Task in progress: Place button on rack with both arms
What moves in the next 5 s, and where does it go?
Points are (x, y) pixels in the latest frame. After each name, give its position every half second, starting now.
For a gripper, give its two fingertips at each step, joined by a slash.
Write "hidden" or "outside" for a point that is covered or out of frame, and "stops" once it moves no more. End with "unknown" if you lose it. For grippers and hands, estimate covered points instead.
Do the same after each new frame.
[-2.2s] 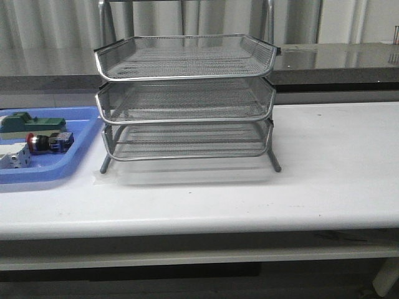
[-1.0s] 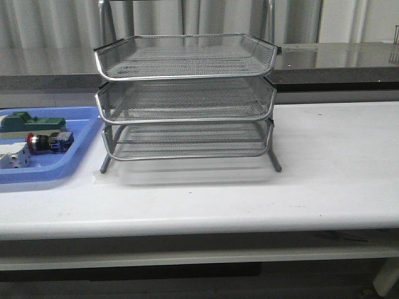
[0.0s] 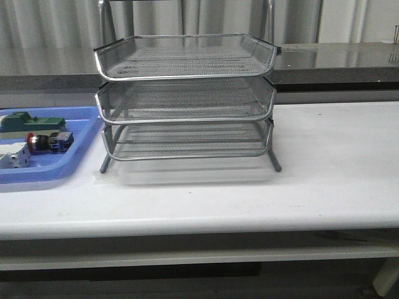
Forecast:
robot's right gripper: outside outside (373, 64)/outside (316, 87)/(345, 110) (282, 102)/(307, 122) (266, 105)/(289, 127) (256, 92)/(277, 115) (246, 97)/(266, 120) (240, 107)/(256, 127) (240, 114)/(250, 126) (239, 115)/(249, 128)

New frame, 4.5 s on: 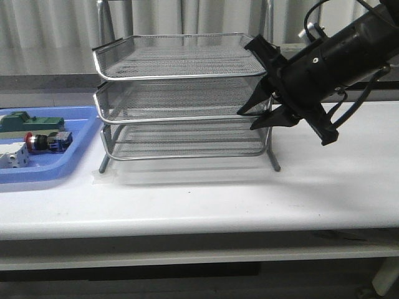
middle wire mesh tray: (184, 100) (183, 103) (183, 107) (182, 113) (182, 119) (182, 124) stops
robot's right gripper: (240, 114)/(250, 126) (239, 115)/(249, 128) (243, 134)/(254, 148) (261, 156)/(275, 172) (261, 148)/(294, 179) (273, 135)/(317, 165) (396, 108)/outside outside outside stops

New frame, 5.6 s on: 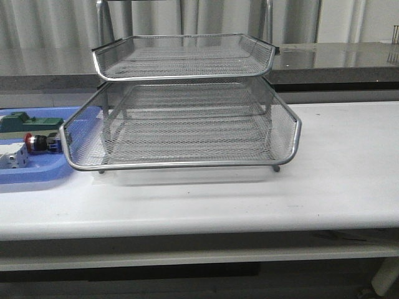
robot's left gripper: outside outside outside outside outside outside outside/(16, 67) (26, 91)/(42, 105) (36, 121)/(49, 135) (43, 134)/(55, 149) (47, 141)/(57, 154)

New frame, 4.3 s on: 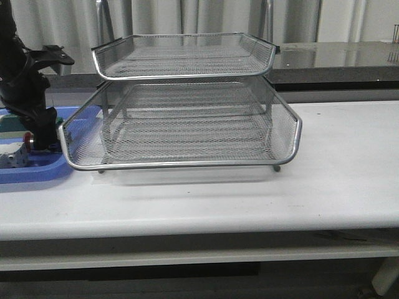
red push button switch: (50, 142) (49, 142) (49, 142) (40, 106) (24, 82) (13, 27) (59, 18) (153, 70) (180, 107) (183, 111) (186, 121)
robot's left gripper: (40, 128)/(52, 143) (46, 140)/(58, 154) (49, 144)/(55, 153) (39, 105)/(47, 112) (22, 80)/(31, 85) outside/(6, 28) (68, 7)/(79, 11) (169, 81)/(178, 88) (188, 105)/(198, 113) (186, 110)/(201, 123) (177, 92)/(196, 104)

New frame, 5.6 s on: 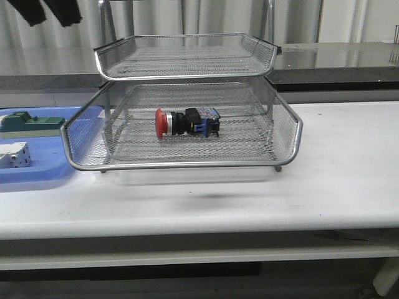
robot's left gripper: (43, 18)/(70, 19) outside outside outside outside outside stops
robot's right gripper: outside outside outside outside outside outside outside outside (335, 132)/(335, 132) (253, 199)/(253, 199) (215, 194)/(215, 194)

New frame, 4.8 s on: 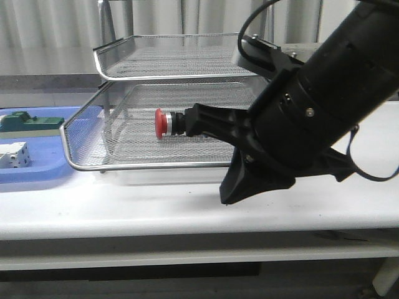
middle wire mesh tray: (182, 124) (183, 115) (184, 105) (185, 101) stops
red push button switch: (187, 123) (188, 111) (188, 101) (189, 96) stops
robot's right gripper: (227, 199)/(227, 199) (200, 176)/(200, 176) (196, 150)/(196, 150) (200, 139)/(200, 139) (201, 125)/(201, 125) (298, 73)/(298, 73) outside outside outside outside outside

